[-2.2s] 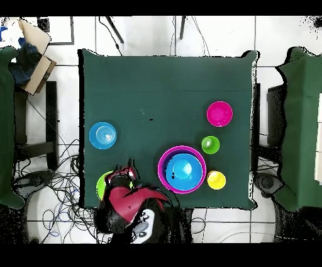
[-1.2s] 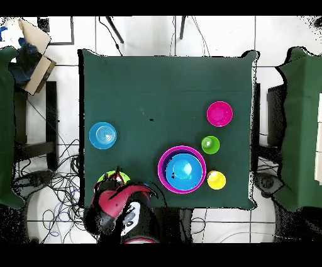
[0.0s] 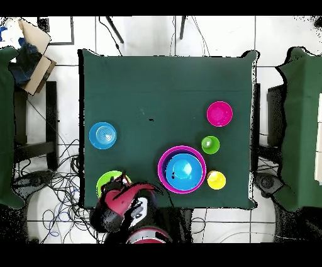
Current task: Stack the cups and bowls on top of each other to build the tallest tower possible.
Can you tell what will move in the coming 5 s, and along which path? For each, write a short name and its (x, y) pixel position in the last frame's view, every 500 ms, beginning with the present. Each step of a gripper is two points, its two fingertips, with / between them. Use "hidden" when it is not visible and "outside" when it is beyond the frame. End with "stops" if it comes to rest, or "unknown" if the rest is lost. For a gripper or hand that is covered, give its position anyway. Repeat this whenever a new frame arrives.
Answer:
large lime green bowl: (114, 188) (114, 188) (114, 188) (114, 186) (116, 182) (120, 175) (123, 166) (123, 159) (131, 153) (149, 146) (150, 144)
gripper: (114, 176)/(123, 172) (123, 176)/(132, 171) (126, 177)/(134, 172) (129, 177)/(133, 175) (130, 174)/(132, 173) (135, 165)/(135, 165) (142, 160)/(142, 160) (140, 153)/(140, 153) (155, 141)/(155, 141) (170, 137)/(170, 137) (170, 135)/(170, 135)

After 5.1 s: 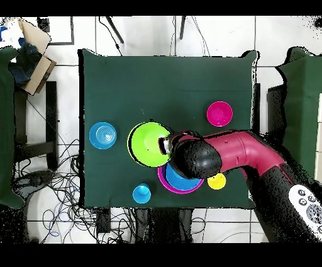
large lime green bowl: (150, 144) (151, 145) (162, 149) (178, 143) (188, 100) (203, 85) (194, 77) (190, 81) hidden (194, 78) (194, 78)
gripper: (169, 135)/(169, 135) (170, 135)/(170, 135) (184, 139)/(184, 139) (197, 138)/(203, 135) (193, 136)/(204, 132) (190, 135)/(201, 130) (185, 130)/(196, 124) (149, 103)/(161, 96) (116, 80)/(128, 73) (119, 70)/(131, 64) (135, 65)/(147, 60)

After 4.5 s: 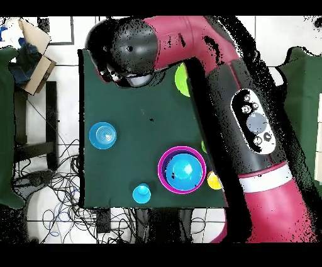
gripper: (119, 70)/(131, 64) (135, 65)/(147, 60) (150, 58)/(163, 55) (139, 53)/(153, 52) (119, 36)/(132, 36) (127, 31)/(138, 32) (139, 33)/(150, 35) (156, 34)/(167, 36) (163, 40)/(174, 43) (160, 43)/(170, 45) (162, 48)/(172, 50)

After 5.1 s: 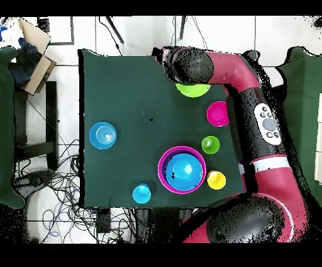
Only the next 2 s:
gripper: (163, 52)/(173, 54) (159, 57)/(169, 58) (150, 60)/(161, 60) (156, 59)/(167, 60) (170, 59)/(181, 59)

